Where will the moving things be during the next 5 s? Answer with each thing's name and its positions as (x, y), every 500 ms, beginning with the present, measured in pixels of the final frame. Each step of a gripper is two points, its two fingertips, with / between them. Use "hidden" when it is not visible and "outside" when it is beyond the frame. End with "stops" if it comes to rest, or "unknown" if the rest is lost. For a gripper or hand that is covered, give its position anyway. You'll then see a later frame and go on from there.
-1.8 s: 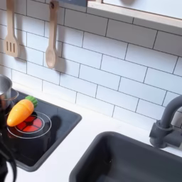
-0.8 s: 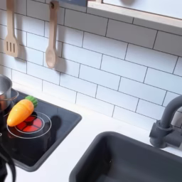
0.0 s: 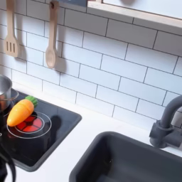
black robot gripper: outside outside outside outside outside outside outside (38, 155)/(25, 144) (34, 141)/(21, 130) (27, 130)/(14, 120) (17, 123)/(5, 113)

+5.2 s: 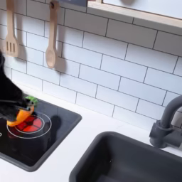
black robot gripper: (13, 121)/(1, 111) (14, 115)/(1, 107) (19, 105)/(6, 97) (30, 95)/(15, 88) (29, 86)/(14, 79) (17, 85)/(3, 79) outside outside outside outside outside

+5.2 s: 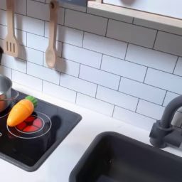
black robot gripper: outside outside outside outside outside outside (5, 22)/(0, 19) (12, 12)/(1, 9) (20, 5)/(5, 1) outside outside

